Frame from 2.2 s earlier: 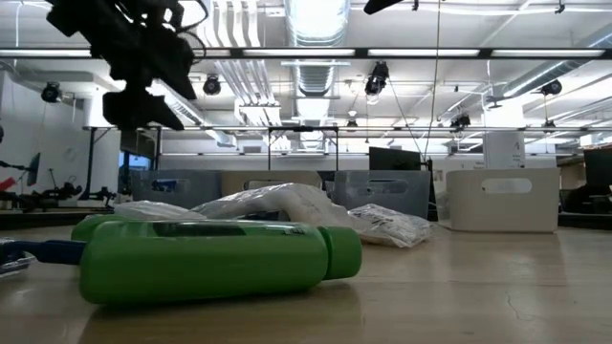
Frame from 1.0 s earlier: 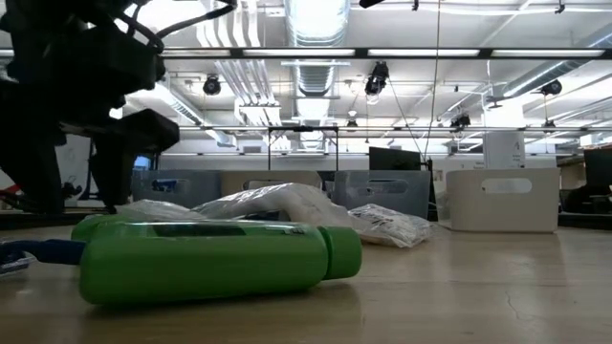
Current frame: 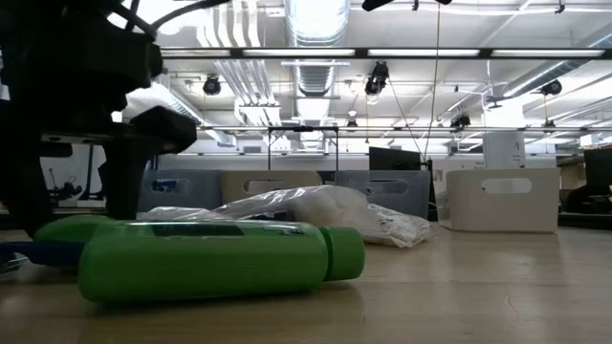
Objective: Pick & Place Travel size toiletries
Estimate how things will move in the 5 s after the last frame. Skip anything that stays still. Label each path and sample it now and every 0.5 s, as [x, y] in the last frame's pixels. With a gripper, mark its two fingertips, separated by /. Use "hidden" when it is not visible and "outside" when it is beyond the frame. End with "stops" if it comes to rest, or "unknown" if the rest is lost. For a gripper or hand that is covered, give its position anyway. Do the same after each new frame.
green bottle: [91, 239] [91, 239] [88, 240] [80, 241] [54, 242] [60, 213] [112, 162] [167, 125] [194, 155] hidden hidden
robot's left gripper: [131, 237]/[60, 251] [137, 233]/[66, 252] [131, 233]/[45, 254] [128, 222]/[3, 249] [86, 260]/outside [66, 231]/[30, 230] [130, 133]/[141, 121] [169, 132]/[182, 123] [189, 168]/[202, 160] [194, 150]/[212, 132] [162, 104]/[159, 63]
robot's right gripper: outside/[366, 10] outside/[367, 13] outside/[370, 15] outside/[380, 33] outside/[385, 39] outside/[351, 15] outside/[332, 17] [310, 15]/[328, 40] outside/[318, 21] outside/[321, 25] outside/[290, 27]

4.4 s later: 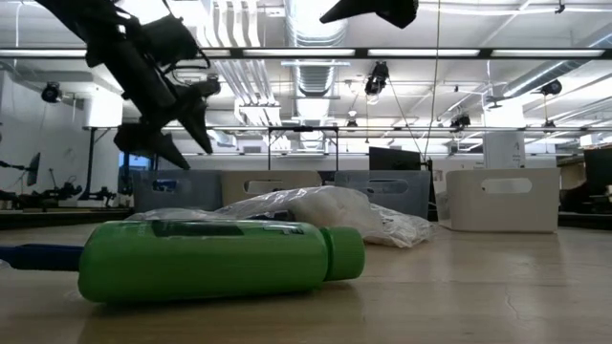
robot's left gripper: [191, 161]/[212, 146] [171, 105]/[169, 67] [136, 113]/[127, 63] [135, 125]/[101, 83] [160, 135]/[135, 93] [134, 146]/[103, 100] [109, 159]/[78, 109] [94, 184]/[67, 142] [132, 128]/[103, 68] [188, 104]/[187, 39] [208, 170]/[202, 119]
robot's right gripper: outside/[322, 20] outside/[296, 33] outside/[286, 18] outside/[285, 14] outside outside/[278, 15] outside/[288, 13] outside/[321, 71] [354, 56]/[380, 130] [424, 48]/[418, 128] [445, 21]/[434, 74]

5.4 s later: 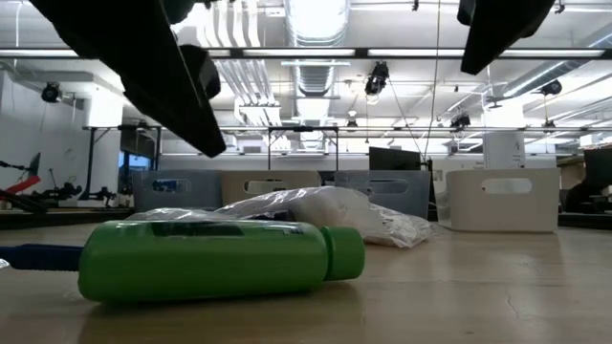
green bottle: [218, 260] [218, 260] [219, 260] [225, 261] [234, 268] [236, 248] [219, 154] [194, 37] [182, 78] [184, 124] [186, 153]
robot's left gripper: [222, 155]/[201, 117] [205, 198]/[174, 177] [190, 179]/[136, 139] [223, 248]/[179, 279] [215, 291]/[173, 341] [215, 285]/[191, 312] [213, 183]/[197, 169] [183, 59]/[194, 36] [183, 88]/[201, 74] [179, 130]/[197, 124] [180, 175]/[198, 173]
robot's right gripper: [488, 10]/[467, 75] outside/[447, 68] outside/[437, 55] outside/[434, 58] outside/[433, 55] outside/[436, 25] outside outside outside outside/[447, 16] [452, 28]/[457, 43]

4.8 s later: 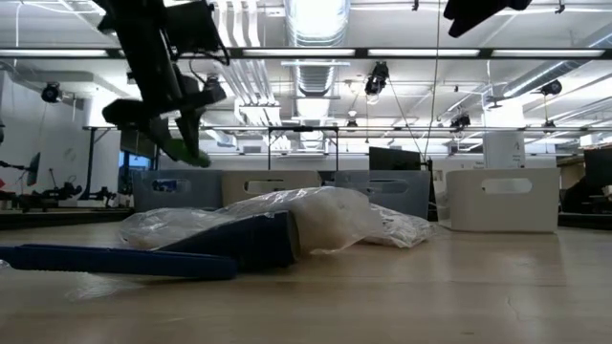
dark blue tube: [228, 244] [228, 244] [228, 244] [227, 243] [227, 243] [227, 243] [220, 242] [203, 241] [195, 210] [229, 78] [251, 50]
clear plastic vanity pack: [177, 228] [177, 228] [177, 228] [177, 228] [178, 228] [179, 227] [177, 227] [173, 228] [175, 219] [202, 169] [226, 129]
clear plastic vanity pack: [298, 220] [298, 220] [298, 220] [297, 219] [296, 217] [295, 216] [296, 221] [299, 224] [301, 229] [305, 238] [302, 238]
robot's left gripper: [180, 155]/[198, 152] [179, 184]/[200, 182] [196, 149]/[221, 137] [168, 131]/[167, 98] [214, 194]/[180, 189] [187, 257]/[154, 274] [163, 276]/[118, 296] [173, 275]/[132, 293] [168, 220]/[146, 221] [213, 86]/[208, 67] [241, 60]/[244, 45]
robot's right gripper: [447, 21]/[452, 36] [453, 28]/[459, 43] [457, 28]/[460, 41] [459, 50]/[462, 58] [484, 55]/[485, 60] [485, 53]/[485, 60] [484, 50]/[484, 63] [480, 49]/[480, 64] [480, 49]/[479, 63] [447, 47]/[450, 58] outside/[370, 13]

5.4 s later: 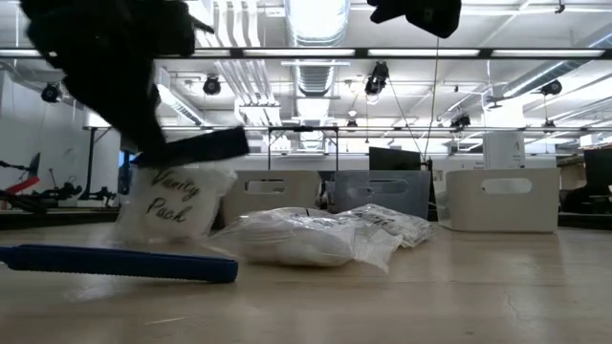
dark blue tube: [191, 149] [175, 196] [175, 230] [174, 234] [174, 234] [174, 229] [210, 147] [236, 85] [252, 61] [261, 52] [266, 47]
clear plastic vanity pack: [174, 204] [162, 219] [156, 226] stops
robot's left gripper: [171, 163]/[169, 159] [151, 177]/[150, 152] [139, 202]/[130, 164] [192, 229]/[169, 228] [191, 265]/[175, 278] [206, 240]/[199, 246] [237, 148]/[235, 143] [252, 88]/[254, 80] [274, 62]/[277, 54] [280, 57]/[283, 49] [284, 51]/[287, 42]
robot's right gripper: [372, 8]/[374, 20] [378, 13]/[381, 31] [386, 20]/[390, 44] [396, 40]/[400, 64] [400, 43]/[405, 70] [394, 24]/[400, 49] [388, 22]/[393, 40] [348, 11]/[358, 37] [303, 16]/[320, 47] [294, 10]/[309, 40] [288, 14]/[311, 58]

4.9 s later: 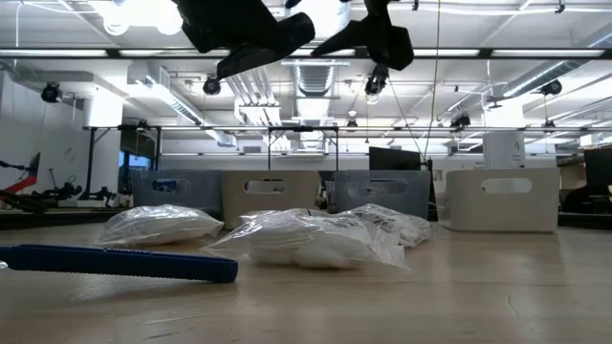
dark blue tube: [266, 47] [266, 48] [266, 48] [266, 48] [269, 51] [311, 65] [388, 86] [480, 119] [476, 167] hidden hidden
robot's left gripper: [284, 52]/[287, 43] [283, 53]/[287, 44] [283, 54]/[286, 45] [283, 54]/[286, 45] [283, 54]/[287, 45] [270, 63]/[277, 46] [204, 109]/[210, 102] [179, 148]/[181, 149] [168, 160]/[171, 163] [170, 158]/[176, 159] [166, 164]/[164, 163]
robot's right gripper: [290, 11]/[312, 53] [285, 22]/[307, 62] [279, 15]/[300, 55] [281, 18]/[299, 53] [288, 28]/[298, 47] [302, 55]/[313, 72] [386, 74]/[397, 81] [479, 106]/[491, 104] [471, 157]/[482, 154] [463, 169]/[486, 163] [455, 175]/[483, 172]

